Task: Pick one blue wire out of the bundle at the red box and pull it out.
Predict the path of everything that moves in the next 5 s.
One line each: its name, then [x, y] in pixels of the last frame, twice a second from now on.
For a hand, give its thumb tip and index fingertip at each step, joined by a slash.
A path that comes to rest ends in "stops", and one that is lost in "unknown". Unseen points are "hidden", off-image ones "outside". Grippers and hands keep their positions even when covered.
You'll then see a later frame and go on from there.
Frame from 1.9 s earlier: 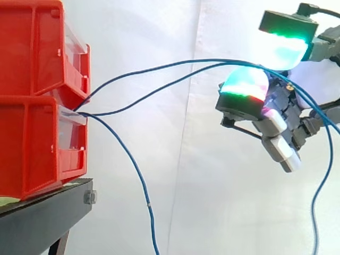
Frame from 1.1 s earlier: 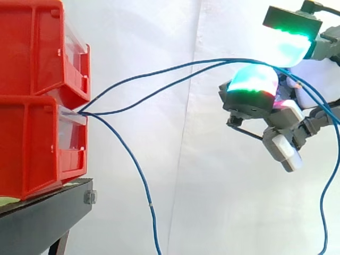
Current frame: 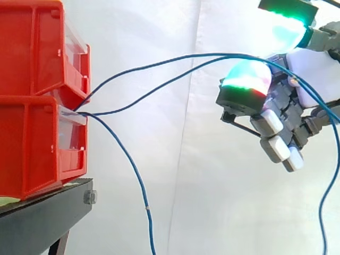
five-fingered robot hand with glowing fingertips: [274, 48]/[253, 62] [278, 56]/[257, 61] [277, 56]/[259, 60] [276, 55]/[259, 59] [276, 57]/[257, 61] [277, 59]/[257, 64] [278, 59]/[258, 63] [285, 60]/[260, 62] [282, 60]/[259, 62] [280, 60]/[258, 63] [278, 61]/[257, 63]

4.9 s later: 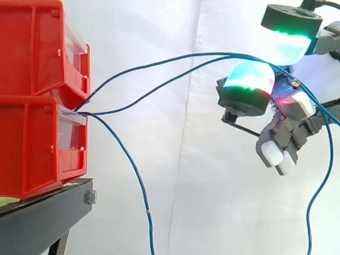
blue wire: [270, 64] [273, 68] [274, 69] [273, 68] [274, 67] [281, 65] [282, 65] [281, 66] [279, 66] [277, 66] [275, 70]
blue wire: [212, 61] [213, 65] stops
five-fingered robot hand with glowing fingertips: [278, 60]/[257, 63] [280, 63]/[259, 66] [285, 66]/[260, 67] [293, 70]/[259, 67] [288, 66]/[260, 67] [283, 59]/[261, 65] [281, 58]/[261, 64] [280, 59]/[261, 64] [277, 59]/[260, 64] [274, 59]/[258, 64] [274, 63]/[257, 67]

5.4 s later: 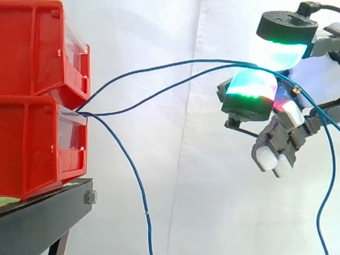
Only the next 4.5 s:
blue wire: [273, 73] [259, 83] [252, 89] [244, 95] [242, 95] stops
blue wire: [214, 69] [225, 75] [192, 117] [160, 158] [153, 166] stops
five-fingered robot hand with glowing fingertips: [274, 66]/[257, 70] [267, 79]/[251, 81] [261, 89]/[246, 89] [255, 99]/[242, 96] [254, 101]/[240, 97] [254, 101]/[240, 98] [254, 102]/[241, 98] stops

